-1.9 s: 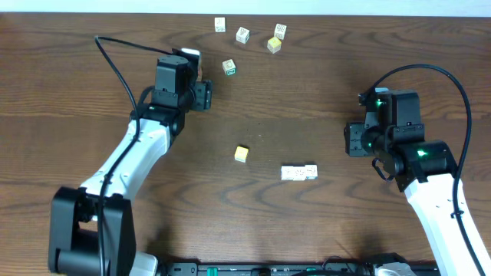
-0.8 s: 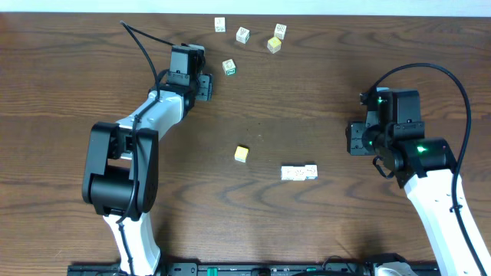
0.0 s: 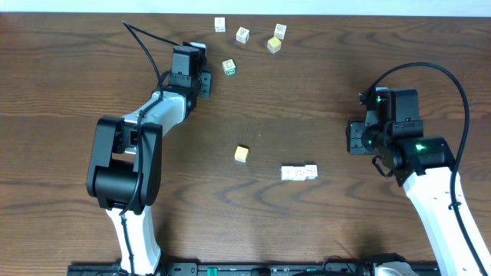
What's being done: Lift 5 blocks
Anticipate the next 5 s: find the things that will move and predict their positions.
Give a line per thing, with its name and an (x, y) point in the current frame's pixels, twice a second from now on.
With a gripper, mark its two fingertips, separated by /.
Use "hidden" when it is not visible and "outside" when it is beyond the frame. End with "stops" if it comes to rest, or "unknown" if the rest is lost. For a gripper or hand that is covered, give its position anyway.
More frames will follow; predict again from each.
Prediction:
robot's left gripper: (188, 78)/(202, 80) (188, 76)/(202, 78) (187, 76)/(203, 78) (188, 77)/(204, 79) (191, 78)/(201, 79) (186, 79)/(194, 80) (185, 87)/(196, 88) (196, 141)/(206, 142) (210, 148)/(219, 149) (225, 165)/(234, 166) (238, 168)/(247, 170)

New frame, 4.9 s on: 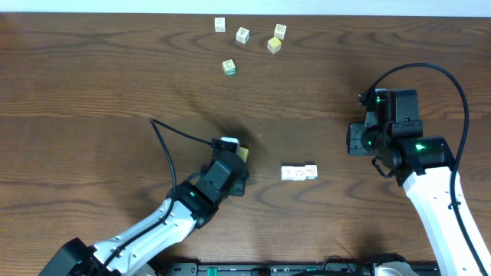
red letter block: hidden (251, 168) hidden hidden (260, 171) hidden hidden hidden hidden (264, 175) (263, 174)
robot's left gripper: (234, 166)/(243, 167) (247, 168)/(255, 169) (253, 173)/(261, 174) (256, 171)/(265, 171) (258, 172)/(266, 173) (259, 175)/(271, 177) (262, 173)/(274, 175) (262, 172)/(275, 174) (259, 170)/(274, 173) (256, 161)/(258, 161) (249, 178)/(250, 179)

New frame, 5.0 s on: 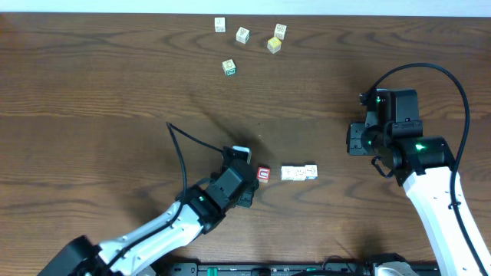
robot's left gripper: (249, 178)/(250, 179) (256, 180)/(257, 180) (261, 178)/(262, 178) (261, 178)/(262, 178) (265, 173)/(266, 174) (268, 172)/(269, 172) (268, 173)/(269, 173) (249, 153)/(256, 154) (224, 145)/(245, 150) (224, 151)/(246, 158) (231, 149)/(253, 157)

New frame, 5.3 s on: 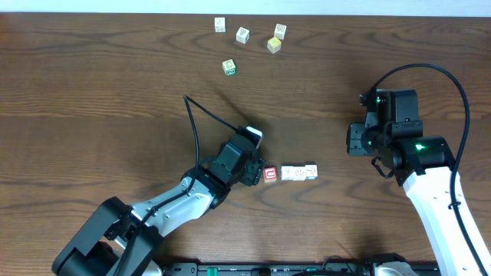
robot's left gripper: (243, 151)/(264, 161) (243, 147)/(263, 154) (242, 147)/(261, 150) (236, 151)/(252, 151) (242, 140)/(257, 139) (251, 146)/(266, 146) (247, 151)/(263, 152) (244, 144)/(260, 147) (242, 147)/(258, 151) (244, 148)/(258, 152) (246, 149)/(259, 153)

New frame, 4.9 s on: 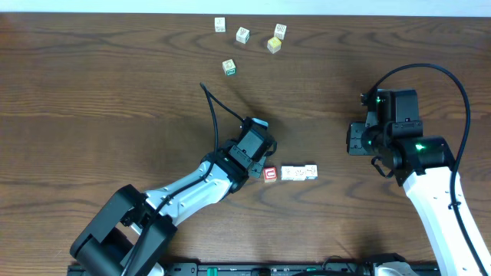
robot's left gripper: (246, 149)/(259, 153) (246, 149)/(259, 154) (249, 150)/(257, 153) (248, 153)/(256, 156) (248, 158)/(256, 160) (252, 168)/(260, 169) (254, 175)/(262, 176) (257, 176)/(265, 177) (262, 174)/(270, 175) (264, 172)/(272, 172) (260, 175)/(269, 176)

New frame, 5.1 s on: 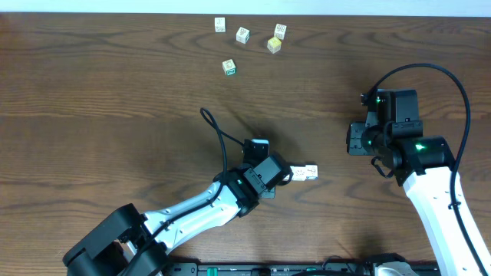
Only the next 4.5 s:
robot's left gripper: (260, 175)/(269, 176) (260, 175)/(271, 175) (261, 175)/(273, 176) (260, 175)/(274, 176) (262, 171)/(275, 172) (254, 176)/(256, 176) (254, 179)/(256, 179) (260, 176)/(261, 176) stops

